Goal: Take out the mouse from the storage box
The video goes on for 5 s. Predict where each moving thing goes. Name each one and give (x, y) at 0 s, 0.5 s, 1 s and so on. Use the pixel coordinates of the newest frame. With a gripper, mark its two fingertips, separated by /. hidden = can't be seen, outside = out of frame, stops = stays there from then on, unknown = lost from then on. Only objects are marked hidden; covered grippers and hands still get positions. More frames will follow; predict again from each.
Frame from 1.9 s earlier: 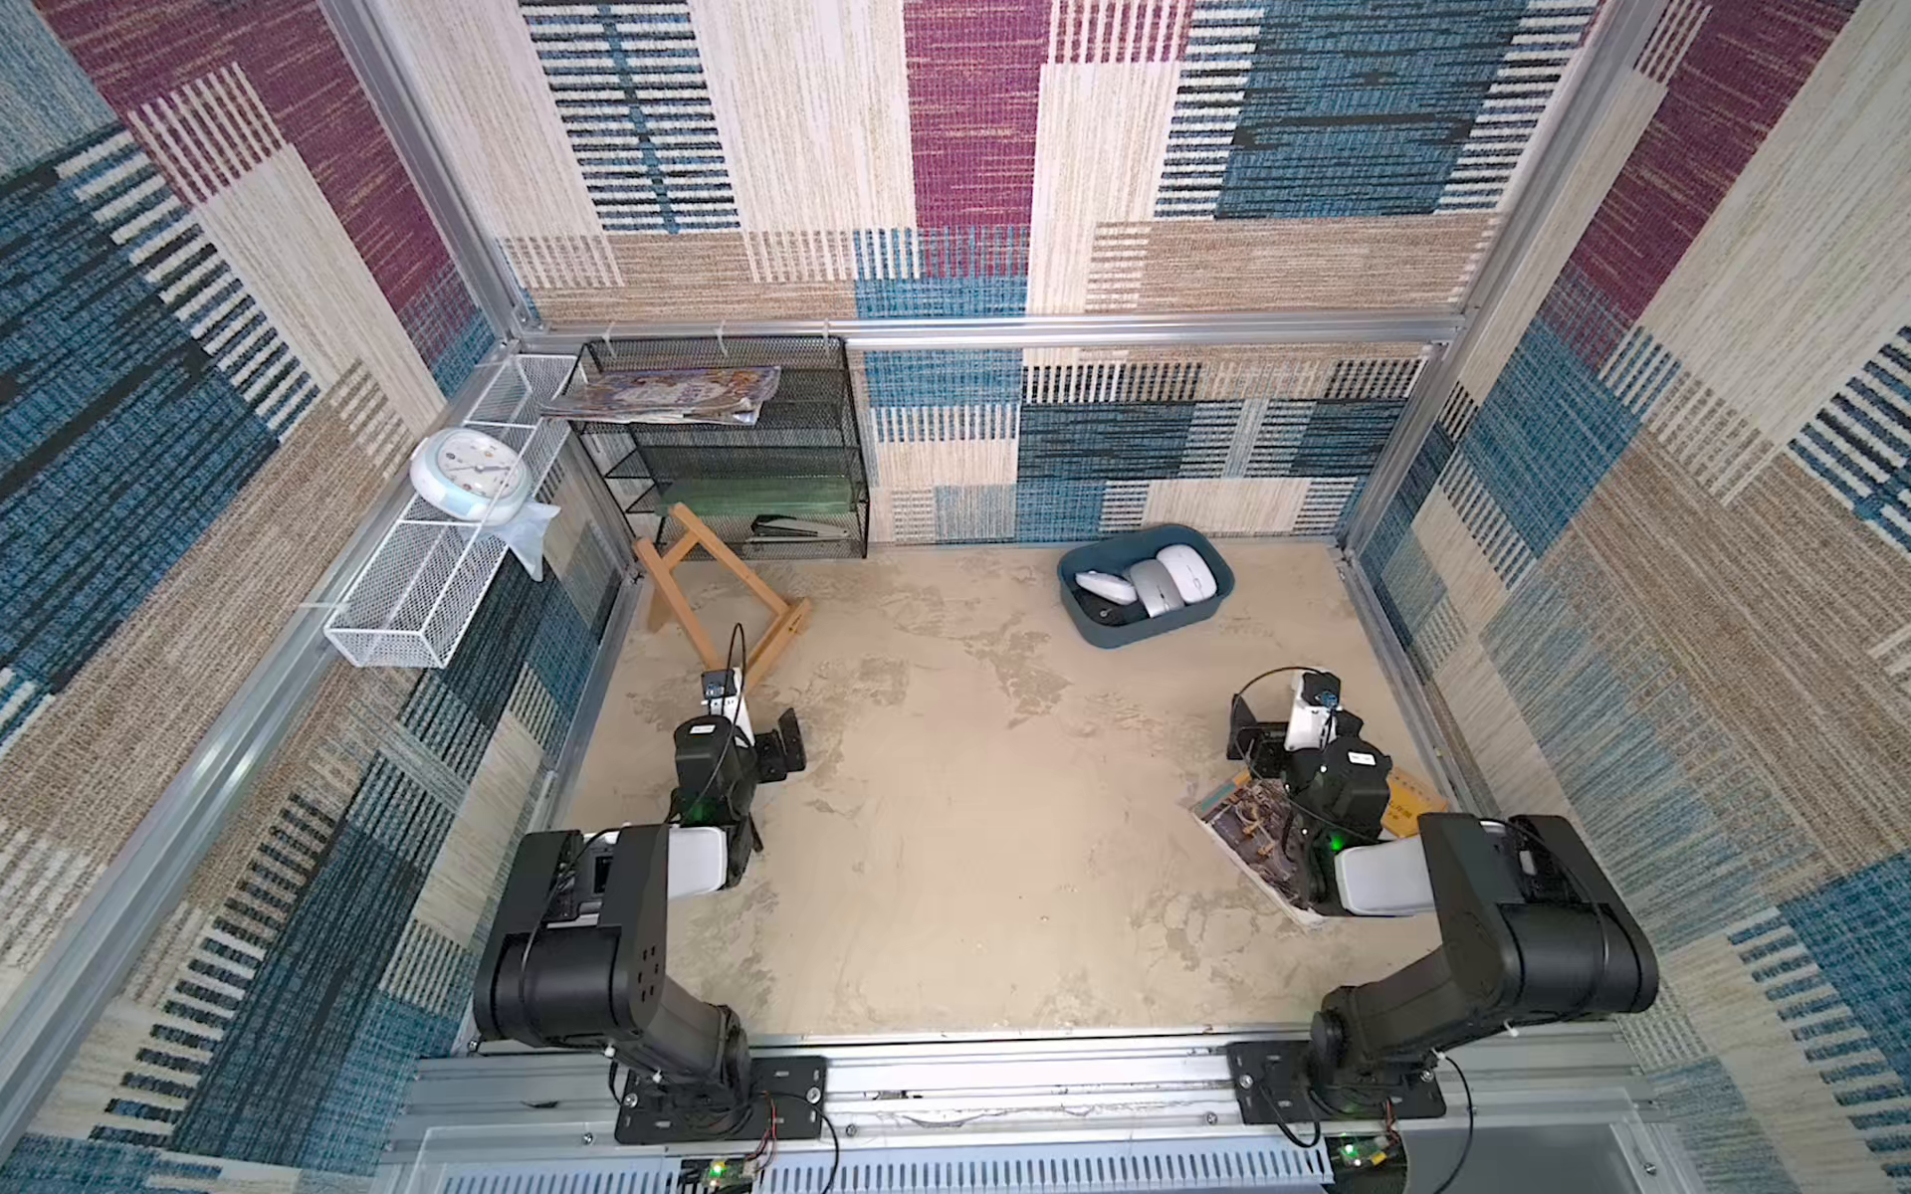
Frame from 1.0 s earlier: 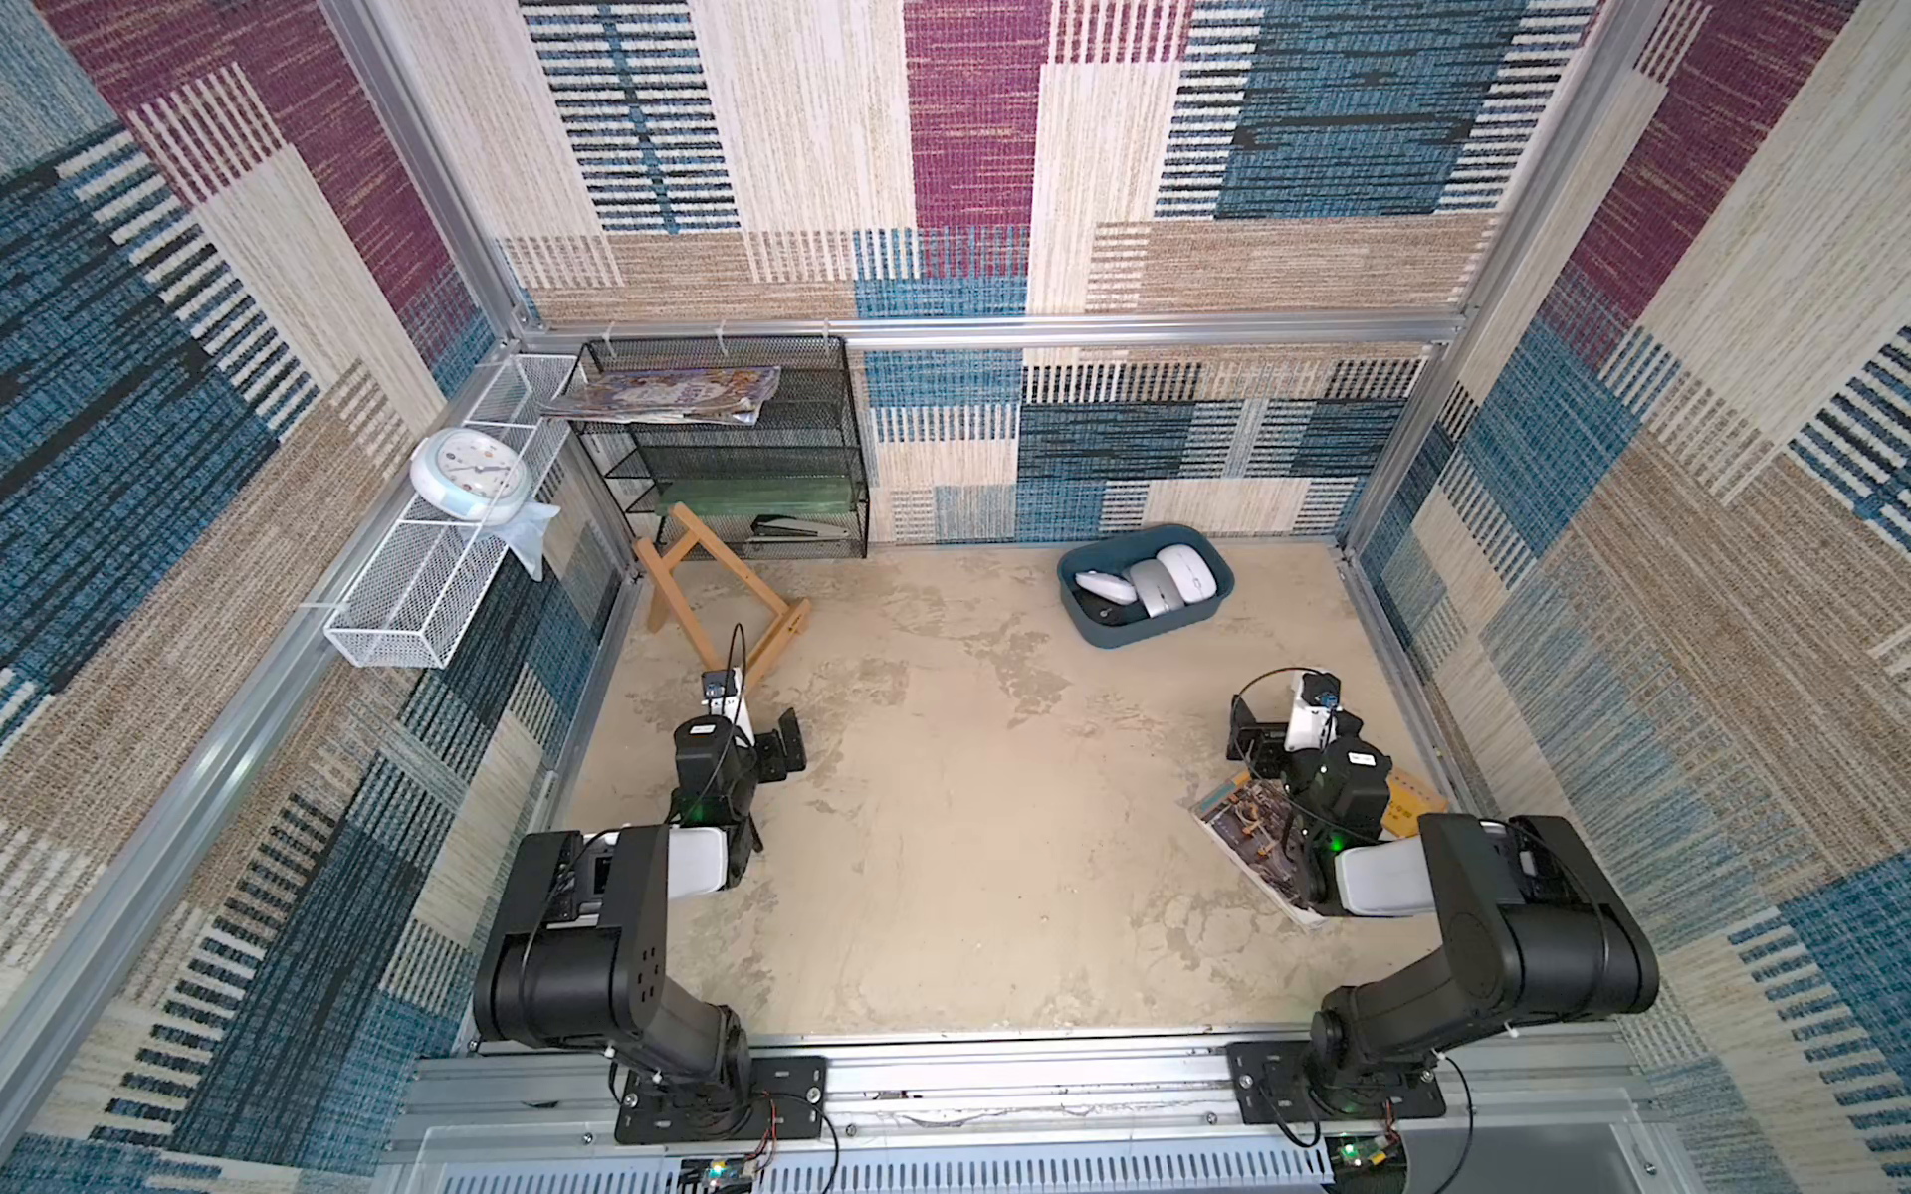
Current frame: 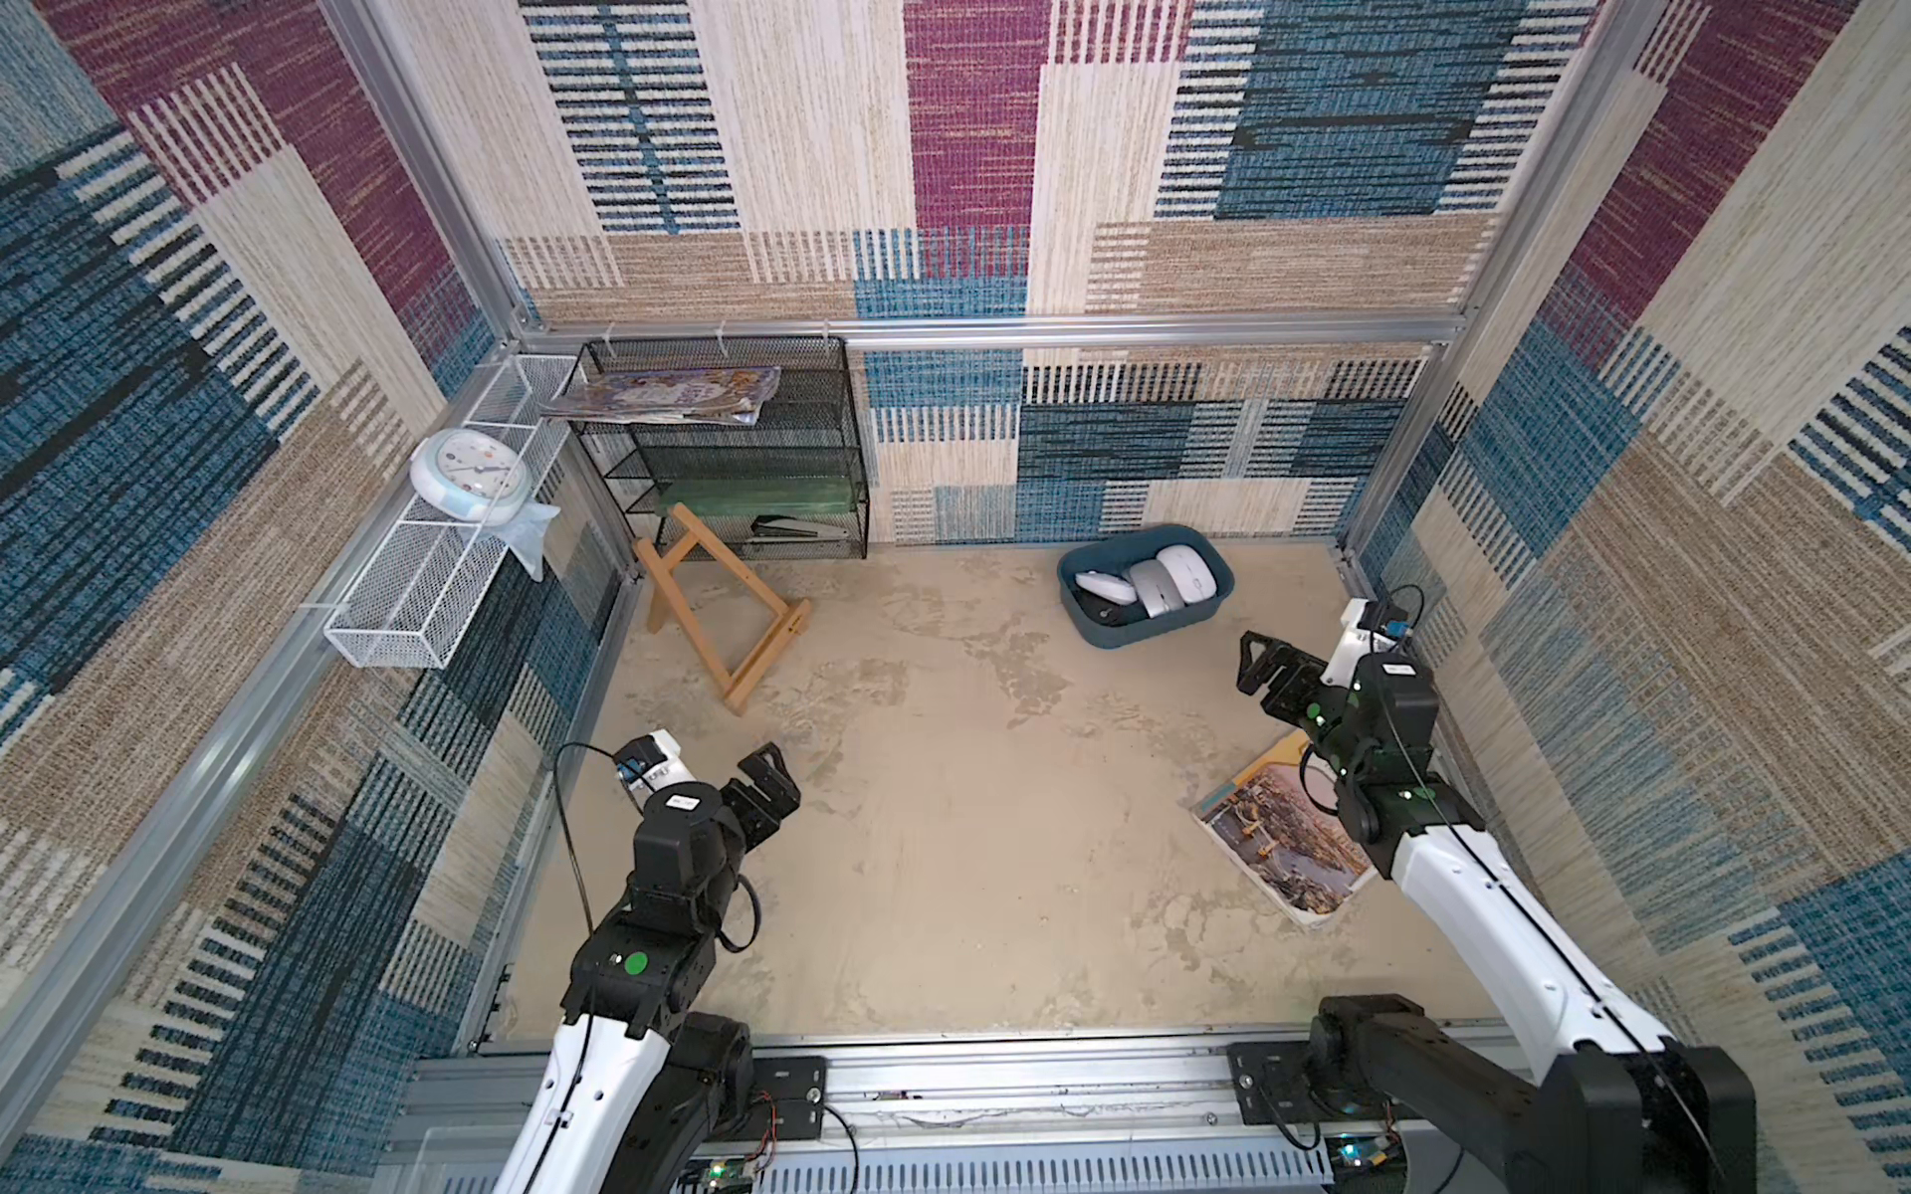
teal storage box: (1147, 585) (1147, 585) (1147, 585) (1147, 585) (1127, 606) (1096, 654) (1079, 690) (1080, 696) (1081, 696) (1054, 722) (1024, 746)
white mouse: (1105, 585) hidden hidden hidden hidden hidden (1036, 704) hidden (1045, 704) (1015, 726) (980, 744)
white mouse: (1185, 573) (1185, 573) (1185, 573) (1185, 573) (1164, 594) (1134, 641) (1118, 666) (1117, 667) (1117, 669) (1099, 704) (1076, 737)
light grey mouse: (1153, 588) hidden hidden hidden hidden hidden (1087, 696) (1090, 697) (1093, 698) (1066, 729) (1034, 755)
black mouse: (1105, 609) hidden hidden hidden hidden hidden (1036, 737) hidden hidden (979, 776) (965, 780)
robot's left gripper: (709, 796)/(774, 748) (719, 841)/(787, 800) (727, 833)/(796, 795) (732, 836)/(799, 797) (734, 825)/(803, 788) (769, 814)/(832, 774) (870, 776)/(935, 749) (983, 745)/(1057, 735) (971, 752)/(1039, 747) (938, 762)/(990, 756) (886, 782)/(932, 769)
robot's right gripper: (1246, 635)/(1310, 664) (1115, 602)/(1178, 610) (1061, 599)/(1120, 599) (1042, 621)/(1099, 618) (1026, 663)/(1081, 658) (983, 724)/(1038, 718) (1043, 705)/(1107, 701) (1148, 742)/(1218, 745) (1148, 732)/(1217, 736) (1142, 732)/(1210, 735) (1095, 726)/(1157, 730)

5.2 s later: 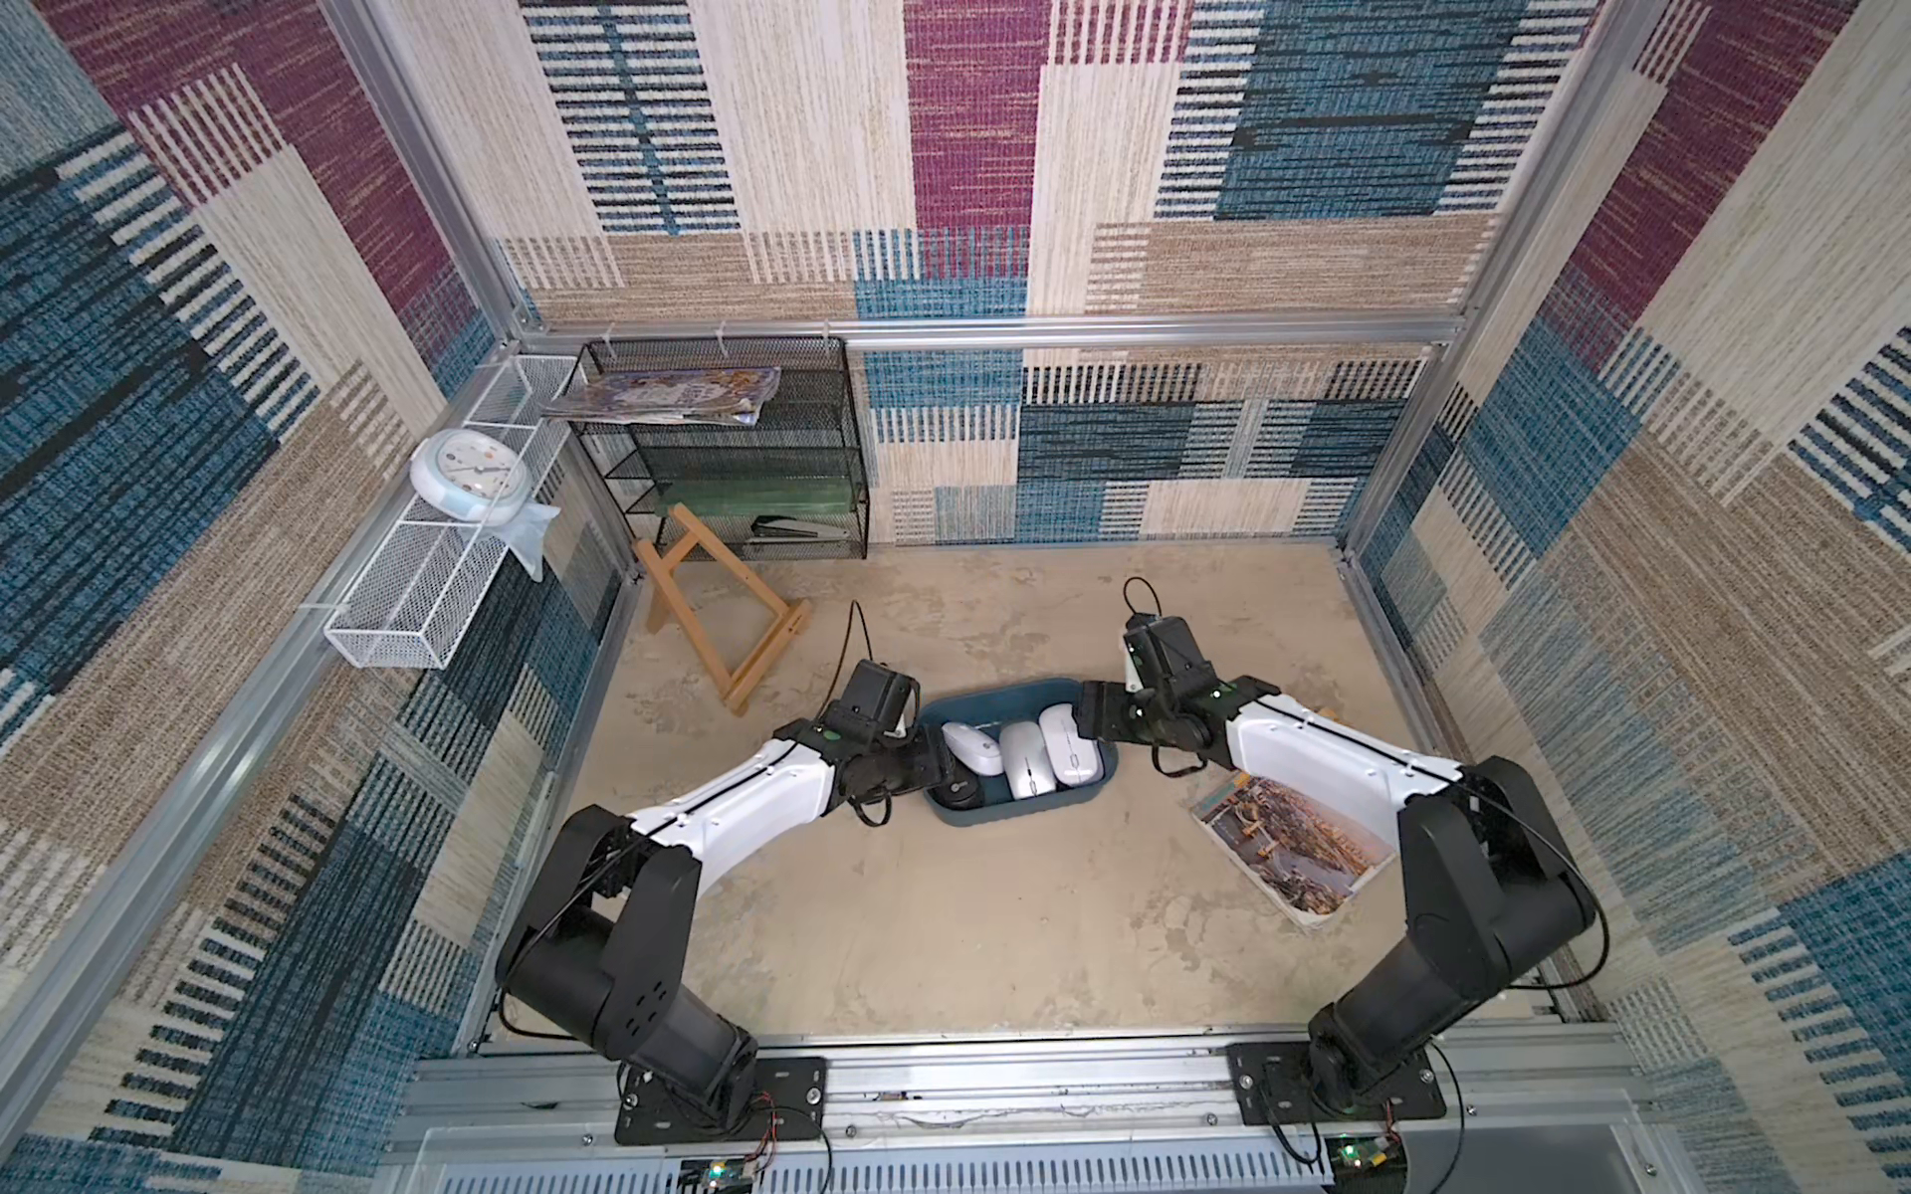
robot's left gripper: (906, 775)/(954, 760) (928, 759)/(965, 741) (920, 729)/(959, 708) (879, 748)/(929, 718) (832, 766)/(895, 729) (782, 770)/(843, 723) (874, 749)/(944, 718) (916, 742)/(982, 716) (919, 747)/(974, 719) (933, 751)/(977, 725) (942, 748)/(976, 724)
robot's right gripper: (1073, 710)/(1134, 716) (1050, 737)/(1106, 746) (1035, 747)/(1090, 757) (1047, 728)/(1104, 737) (1026, 737)/(1079, 743) (1090, 723)/(1152, 726) (1137, 746)/(1205, 748) stops

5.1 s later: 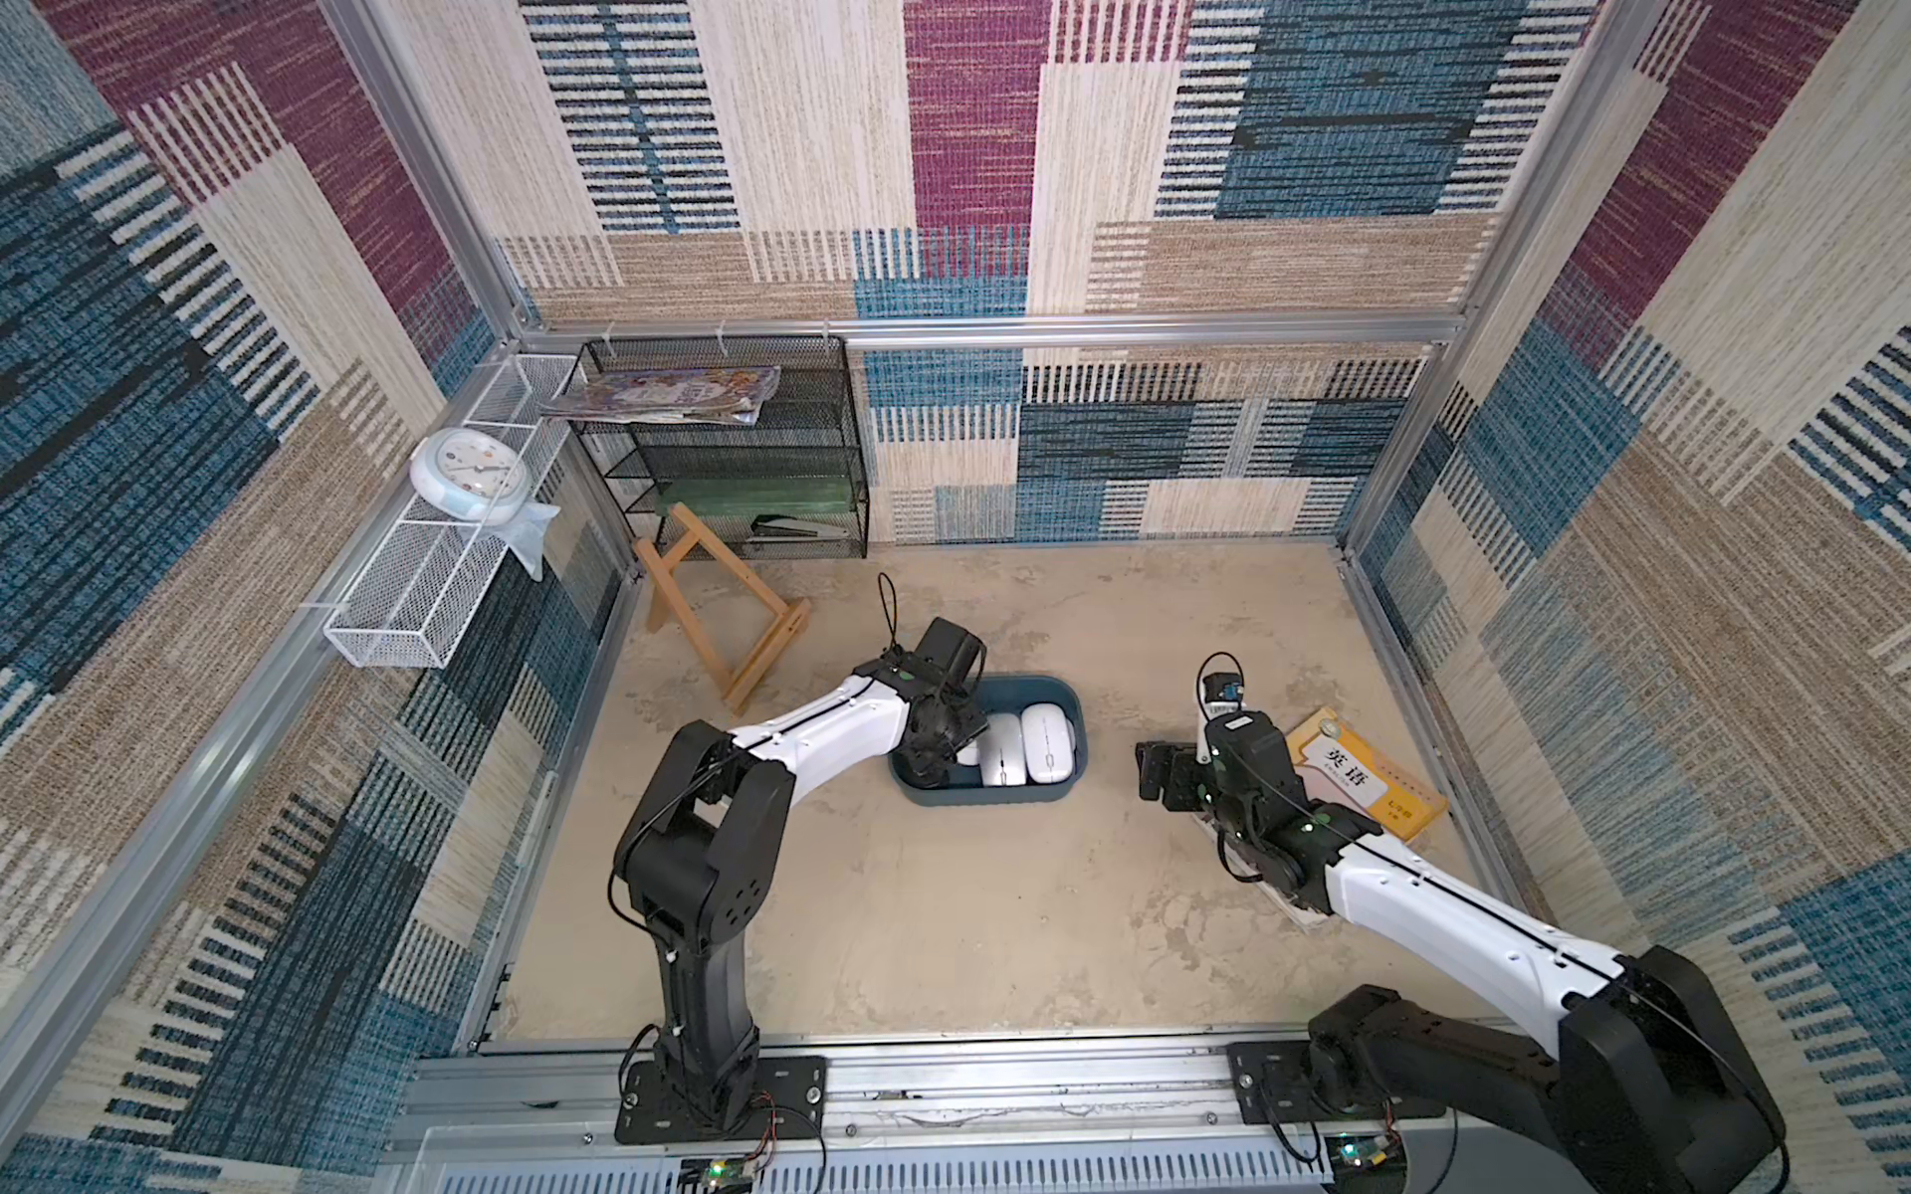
white mouse: (955, 737) (955, 737) (955, 737) (950, 739) (954, 745) (1014, 765) (1113, 814) (1135, 824) stops
robot's left gripper: (941, 750)/(974, 726) (954, 749)/(979, 731) (955, 747)/(976, 732) (943, 739)/(965, 725) (948, 747)/(967, 732) (1015, 792)/(1034, 783) (1129, 822)/(1153, 820) (1139, 834)/(1166, 834) (1132, 839)/(1171, 838) (1080, 822)/(1144, 828) (871, 802)/(949, 800)
robot's right gripper: (1137, 748)/(1206, 750) (1137, 749)/(1205, 750) (1137, 749)/(1205, 750) (1124, 744)/(1190, 741) (1090, 753)/(1154, 747) (1113, 731)/(1182, 728) (1220, 697)/(1298, 712) (1239, 726)/(1316, 745) (1236, 732)/(1312, 750) (1222, 708)/(1304, 723) (1138, 672)/(1218, 681)

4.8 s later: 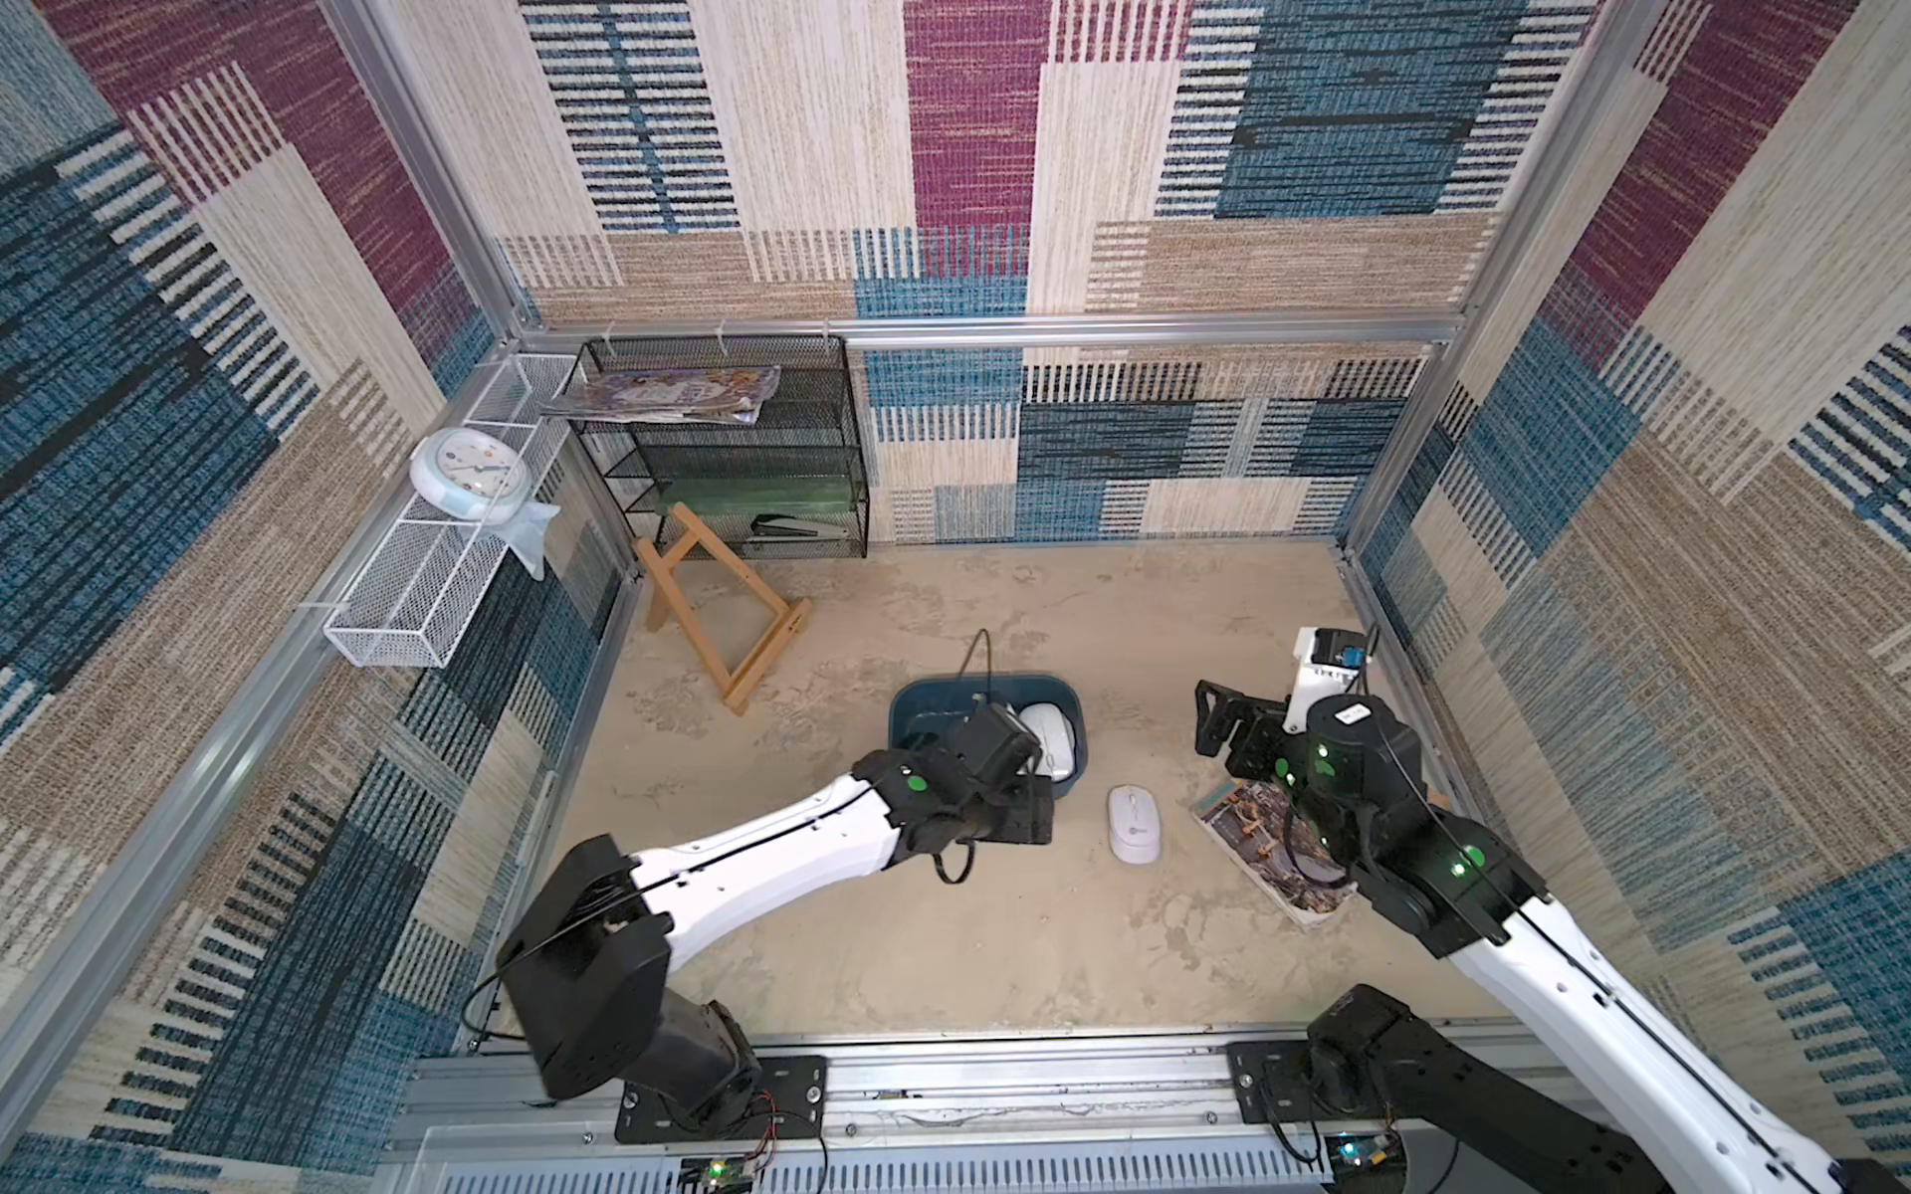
white mouse: (1045, 740) (1045, 740) (1045, 740) (1045, 740) (1041, 742) (1036, 743) (1031, 742) (1009, 742) (945, 783) (872, 818) (851, 830)
robot's left gripper: (984, 808)/(1051, 811) (812, 819)/(893, 813) (791, 806)/(873, 794) (789, 805)/(872, 792) (788, 804)/(871, 791) (787, 803)/(870, 790) (782, 804)/(865, 790) (744, 807)/(829, 785) (663, 844)/(745, 801) (655, 853)/(734, 808) (644, 860)/(723, 812)
robot's right gripper: (1197, 687)/(1280, 701) (1077, 691)/(1152, 695) (1004, 725)/(1074, 718) (1002, 747)/(1062, 735) (1012, 752)/(1065, 739) (1010, 755)/(1057, 742) (1004, 751)/(1048, 738) (989, 715)/(1036, 701) (920, 777)/(967, 756) (836, 814)/(881, 790) (813, 832)/(856, 809)

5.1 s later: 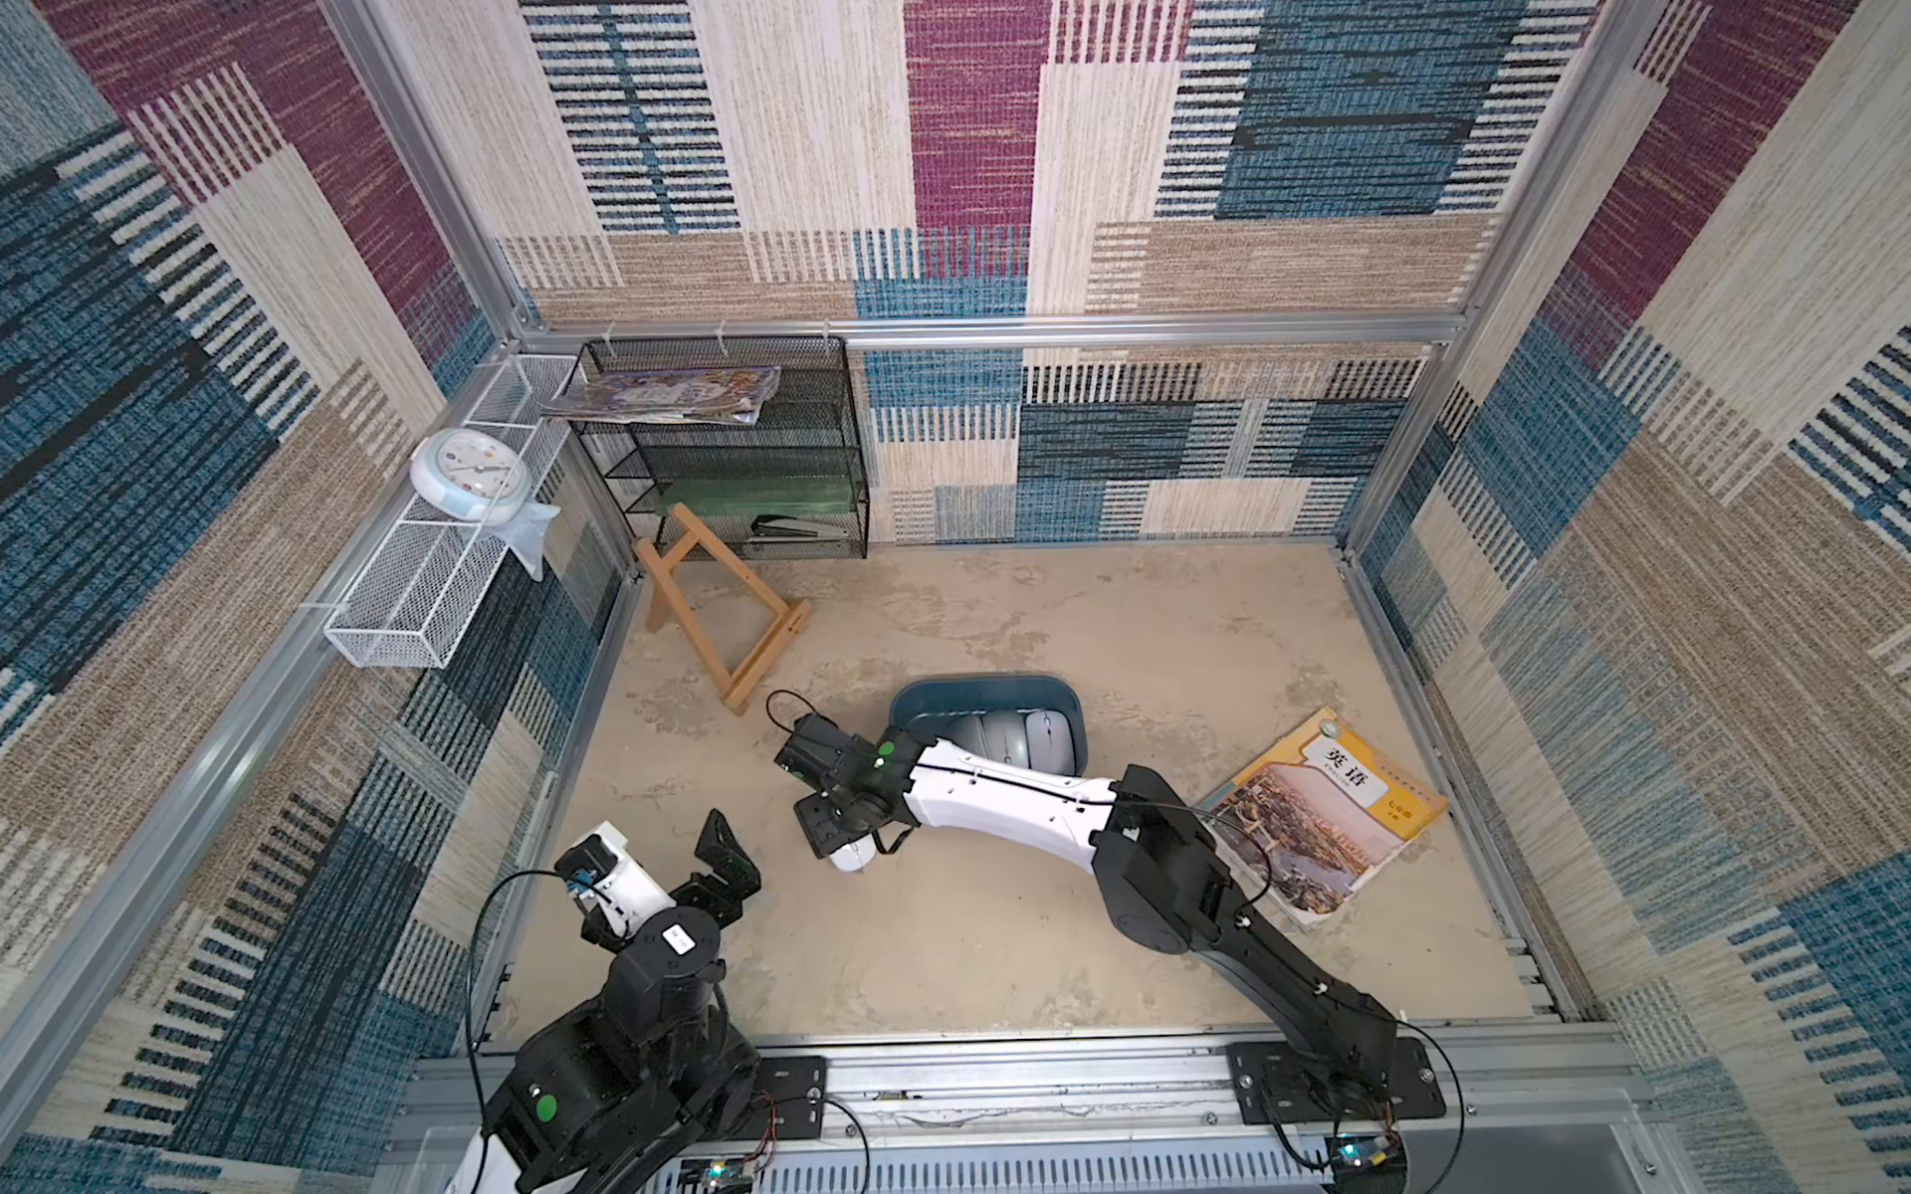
robot's left gripper: (640, 862)/(719, 813) (633, 866)/(712, 815) (635, 866)/(715, 815) (650, 860)/(733, 814) (772, 795)/(855, 767) (893, 715)/(974, 704) (926, 725)/(1007, 723) (939, 736)/(1012, 738) (945, 747)/(1007, 749) stops
robot's right gripper: (811, 834)/(854, 811) (812, 839)/(855, 816) (807, 842)/(861, 814) (833, 803)/(893, 773) (992, 768)/(1066, 735) (1115, 757)/(1203, 739) (1143, 779)/(1229, 772) stops

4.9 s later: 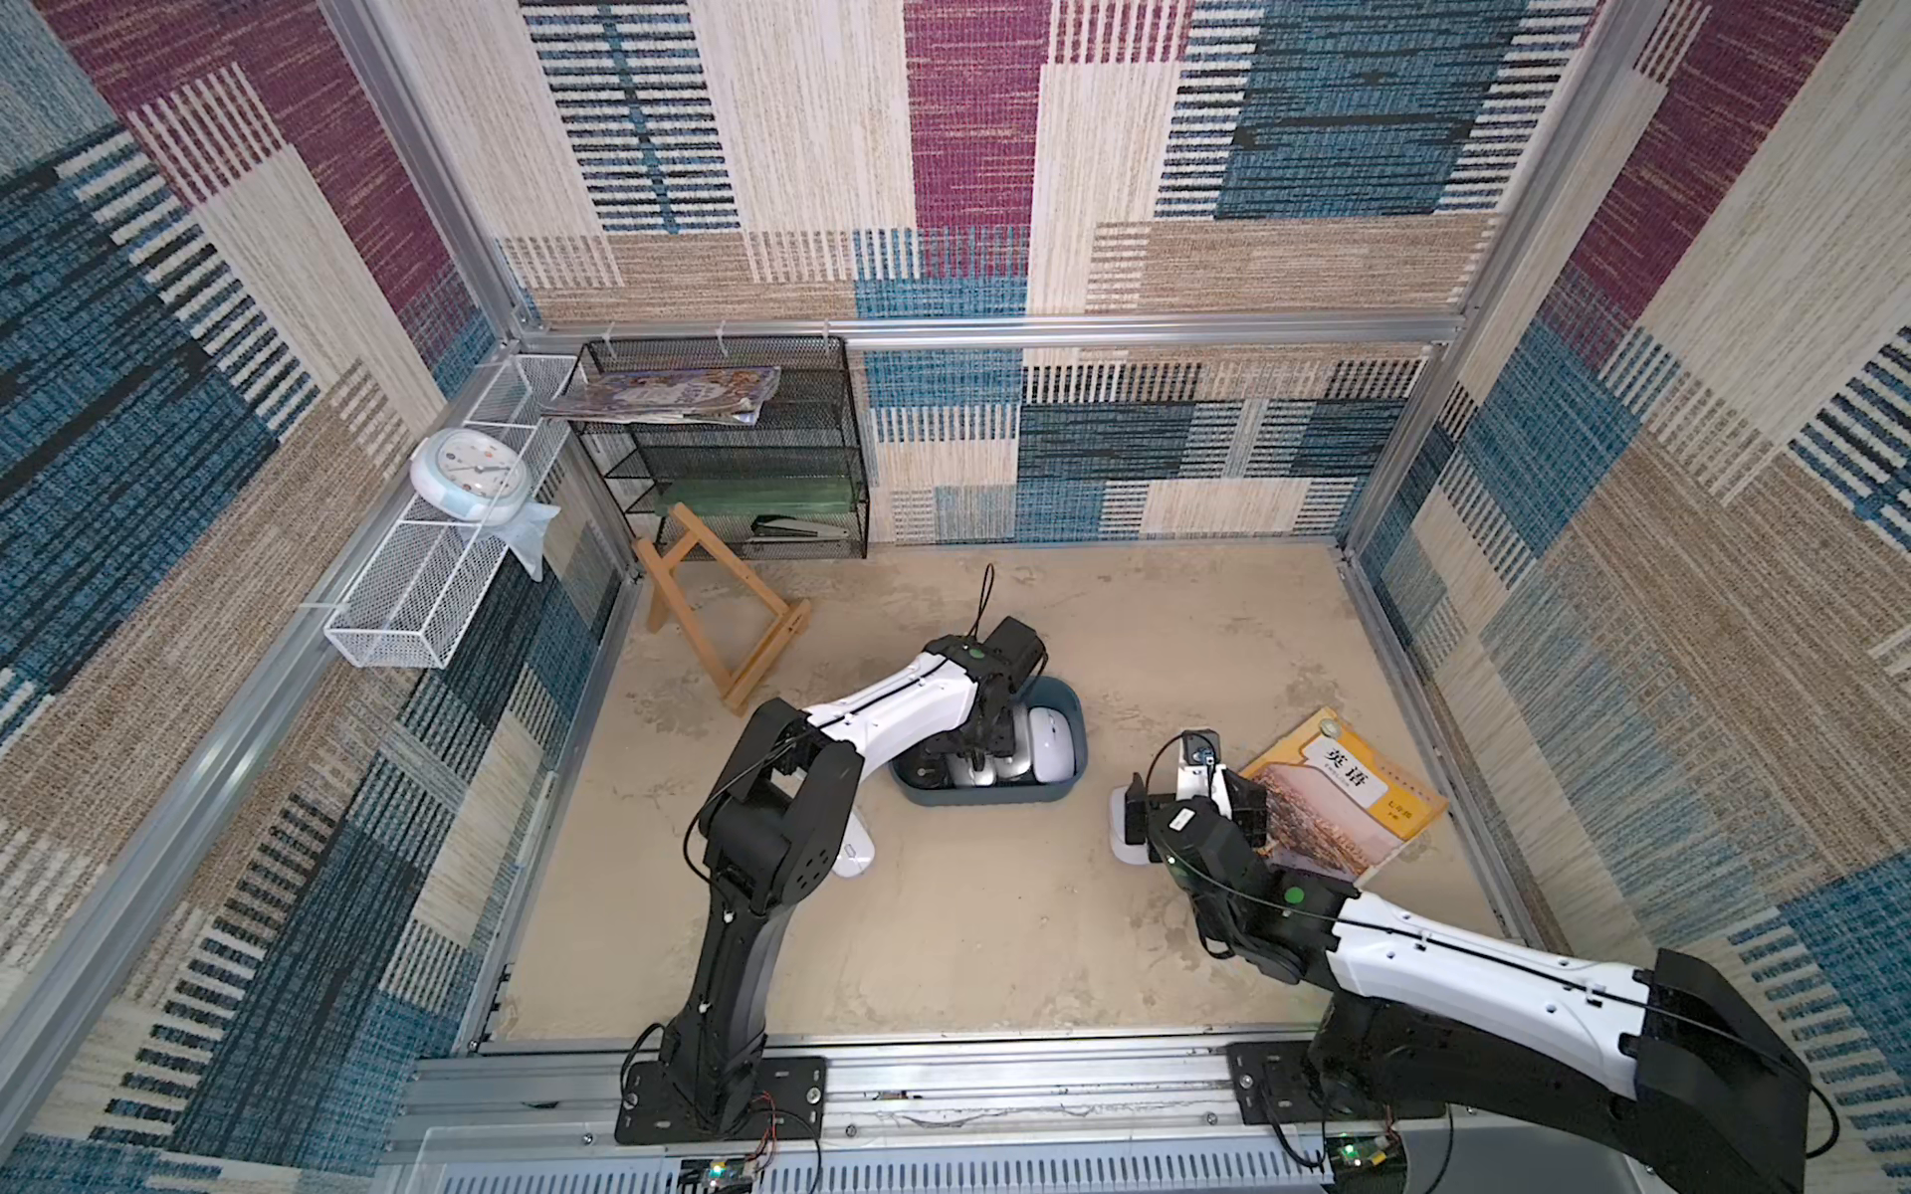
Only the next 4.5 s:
silver mouse: (967, 749) (967, 752) (965, 752) (964, 755) (950, 814) (920, 891) (927, 921) stops
robot's left gripper: (941, 749)/(993, 747) (946, 761)/(993, 759) (944, 751)/(989, 749) (942, 748)/(989, 745) (924, 795)/(975, 792) (888, 895)/(941, 889) (898, 925)/(950, 919) (897, 922)/(968, 914) (812, 839)/(893, 817) (748, 834)/(832, 813)
robot's right gripper: (1138, 777)/(1222, 773) (1137, 778)/(1221, 774) (1137, 777)/(1221, 773) (1137, 777)/(1221, 773) (1138, 777)/(1221, 773) (1137, 776)/(1221, 773) (1137, 776)/(1220, 773) (1135, 778)/(1219, 774) (1107, 748)/(1191, 742) (1010, 724)/(1082, 708)

